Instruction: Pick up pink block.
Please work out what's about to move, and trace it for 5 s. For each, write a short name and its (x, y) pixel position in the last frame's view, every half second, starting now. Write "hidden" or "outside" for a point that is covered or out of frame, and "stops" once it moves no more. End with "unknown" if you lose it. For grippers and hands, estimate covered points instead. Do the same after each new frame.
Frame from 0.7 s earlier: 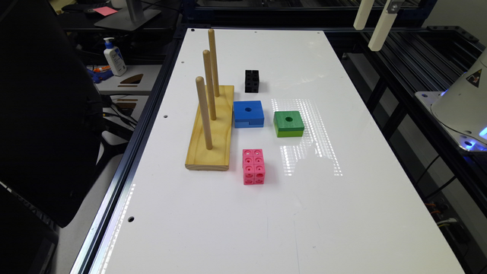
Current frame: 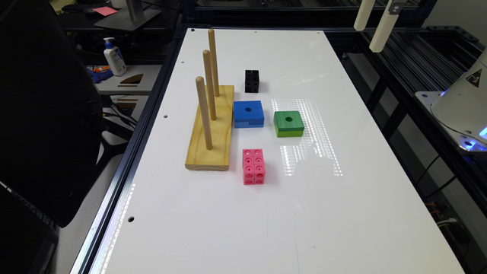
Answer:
gripper: (366, 34) (367, 36) (369, 41) (358, 46) (340, 52) (335, 55) (326, 66) (311, 73) (290, 79) (285, 81) (279, 95)

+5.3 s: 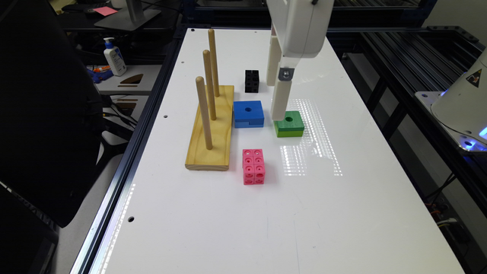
pink block: (253, 167) (253, 167) (253, 167) (253, 167) (253, 167) (253, 167) (253, 167) (253, 167) (253, 168) (254, 156) (254, 144)
gripper: (275, 93) (268, 115) (264, 125) (262, 138) (262, 146) (258, 156) (255, 164) (250, 167) (250, 168) (249, 164) (249, 148)

